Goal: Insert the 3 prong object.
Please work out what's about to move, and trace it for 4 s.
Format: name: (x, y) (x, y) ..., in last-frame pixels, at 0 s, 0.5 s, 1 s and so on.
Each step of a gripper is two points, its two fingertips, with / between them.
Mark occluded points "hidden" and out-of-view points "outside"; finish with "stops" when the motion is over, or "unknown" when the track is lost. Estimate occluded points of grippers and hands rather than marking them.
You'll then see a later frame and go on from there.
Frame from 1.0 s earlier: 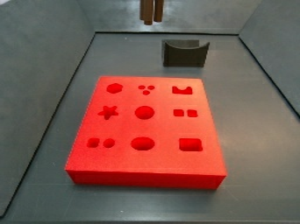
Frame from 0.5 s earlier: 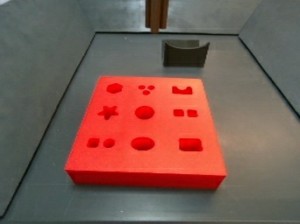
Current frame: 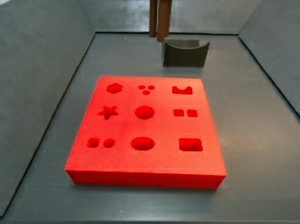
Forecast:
brown three-prong peg: (161, 13) (157, 24) (155, 32) (155, 41) (154, 55) (151, 64) (150, 70) (149, 76) (148, 81)
robot gripper: outside (145, 21)/(172, 18) (144, 33)/(170, 32) (144, 43)/(170, 39) (143, 58)/(170, 53) (141, 67)/(166, 64) (140, 74)/(163, 71) (139, 81)/(161, 78) (139, 87)/(160, 83)

